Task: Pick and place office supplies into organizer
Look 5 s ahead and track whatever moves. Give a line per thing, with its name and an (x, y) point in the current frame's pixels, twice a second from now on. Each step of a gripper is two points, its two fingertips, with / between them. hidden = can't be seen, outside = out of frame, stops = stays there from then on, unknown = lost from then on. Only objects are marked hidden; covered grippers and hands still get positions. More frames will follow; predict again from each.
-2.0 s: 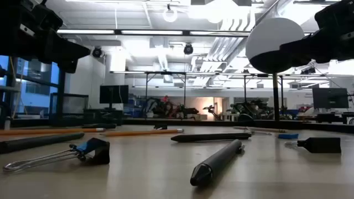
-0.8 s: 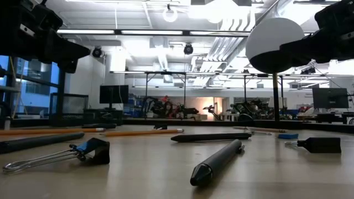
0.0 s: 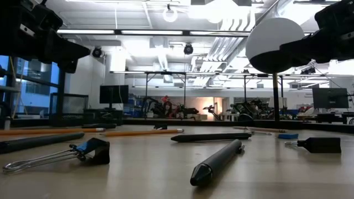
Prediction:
robot's left gripper: (89, 53)/(89, 53) (89, 53)/(89, 53) (89, 53)/(89, 53) (89, 53)/(89, 53) (89, 53)/(89, 53) (89, 53)/(89, 53) (90, 46)/(90, 46) (100, 29)/(99, 28) (129, 40)/(129, 40) (139, 71)/(140, 63) (139, 74)/(140, 67)
robot's right gripper: (280, 49)/(280, 49) (280, 49)/(280, 49) (280, 49)/(280, 49) (280, 49)/(280, 49) (279, 33)/(279, 33) (285, 4)/(285, 4) (288, 2)/(288, 2) (269, 24)/(269, 24) (251, 42)/(251, 43) (239, 61)/(238, 64) (250, 101)/(249, 101)

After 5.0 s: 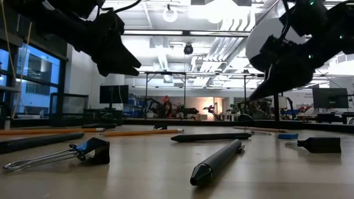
black binder clip: (256, 132) (256, 132) (256, 132) (256, 132) (249, 124) (209, 91) (160, 69) (144, 58) stops
robot's left gripper: (139, 74)/(140, 67) (142, 66)/(142, 61) (143, 63)/(141, 57) (141, 68)/(141, 63) (143, 64)/(143, 59) (139, 25)/(138, 19) (126, 37)/(125, 34) (117, 64)/(115, 64) (127, 66)/(121, 70) (134, 51)/(125, 61) (141, 55)/(135, 65)
robot's right gripper: (250, 101)/(249, 101) (248, 125)/(248, 122) (244, 134)/(246, 130) (244, 134)/(246, 132) (244, 134)/(246, 132) (192, 83)/(195, 83) (147, 76)/(150, 78) (134, 49)/(134, 56) (137, 55)/(138, 63) (136, 52)/(136, 60) (136, 51)/(136, 59)

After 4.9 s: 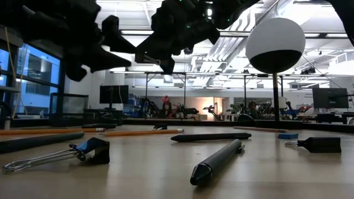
black binder clip: (146, 59) (146, 59) (141, 61) (118, 67) (96, 74) (81, 72) (79, 88) hidden hidden hidden hidden
robot's left gripper: (139, 53)/(133, 65) (144, 52)/(142, 60) (142, 60)/(141, 61) (123, 81)/(123, 82) (93, 72)/(95, 72) (79, 70)/(80, 71) (77, 86)/(78, 87) (78, 93)/(82, 95) (92, 94)/(98, 96) (115, 85)/(117, 85) (110, 103)/(111, 104)
robot's right gripper: (136, 51)/(136, 59) (135, 49)/(135, 58) (135, 53)/(135, 61) (152, 82)/(153, 86) (169, 101)/(167, 103) (157, 95)/(156, 98) (156, 87)/(154, 91) (160, 91)/(158, 95) (161, 91)/(159, 96) (173, 107)/(173, 107) (167, 103)/(167, 103)

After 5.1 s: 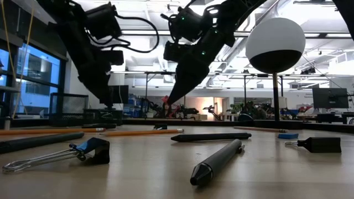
black-handled scissors: (93, 127) (93, 127) (93, 127) (95, 121) (97, 108) (95, 74) (89, 56) (91, 56) (91, 69) (90, 75) (86, 93)
robot's left gripper: (111, 107)/(112, 107) (110, 124)/(110, 125) (112, 127)/(113, 129) (114, 127)/(115, 128) (122, 115)/(122, 115) (122, 49)/(122, 49) (106, 30)/(106, 30) (112, 42)/(112, 42) (111, 53)/(111, 53) (109, 60)/(109, 60) (107, 62)/(108, 61)
robot's right gripper: (168, 103)/(168, 104) (169, 104)/(169, 105) (169, 104)/(169, 105) (169, 104)/(169, 105) (171, 104)/(170, 106) (175, 106)/(174, 108) (169, 103)/(168, 104) (169, 102)/(167, 104) (169, 102)/(168, 104) stops

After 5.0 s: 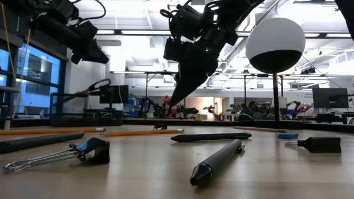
robot's left gripper: (107, 62)/(108, 61) (109, 55)/(110, 53) (111, 63)/(113, 64) (110, 59)/(114, 62) (117, 68)/(121, 71) (118, 74)/(121, 79) (112, 74)/(114, 80) (108, 77)/(109, 77) (98, 60)/(98, 60) (105, 58)/(105, 58) (113, 66)/(113, 66)
robot's right gripper: (171, 104)/(170, 106) (171, 104)/(170, 106) (171, 104)/(170, 106) (169, 103)/(169, 105) (168, 102)/(168, 105) (167, 101)/(167, 104) (168, 102)/(168, 105) (168, 102)/(168, 105) (168, 103)/(168, 105) (168, 103)/(168, 105) (161, 97)/(161, 100)

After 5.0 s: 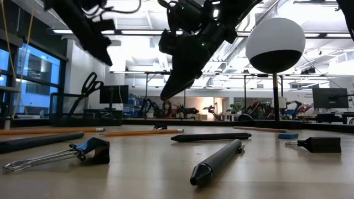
robot's left gripper: (113, 66)/(113, 66) (105, 73)/(106, 73) (90, 70)/(90, 70) (97, 64)/(97, 64) (96, 67)/(96, 67) (99, 73)/(99, 73) (104, 74)/(104, 74) (119, 42)/(119, 42) (95, 66)/(95, 66) (104, 80)/(104, 80) (111, 93)/(111, 92)
robot's right gripper: (161, 97)/(161, 100) (161, 97)/(161, 99) (161, 97)/(161, 100) (161, 97)/(161, 100) (162, 98)/(162, 101) (162, 97)/(161, 100) (161, 97)/(161, 100) (162, 98)/(162, 100) (170, 103)/(170, 106) (155, 80)/(155, 80) (173, 63)/(173, 64)

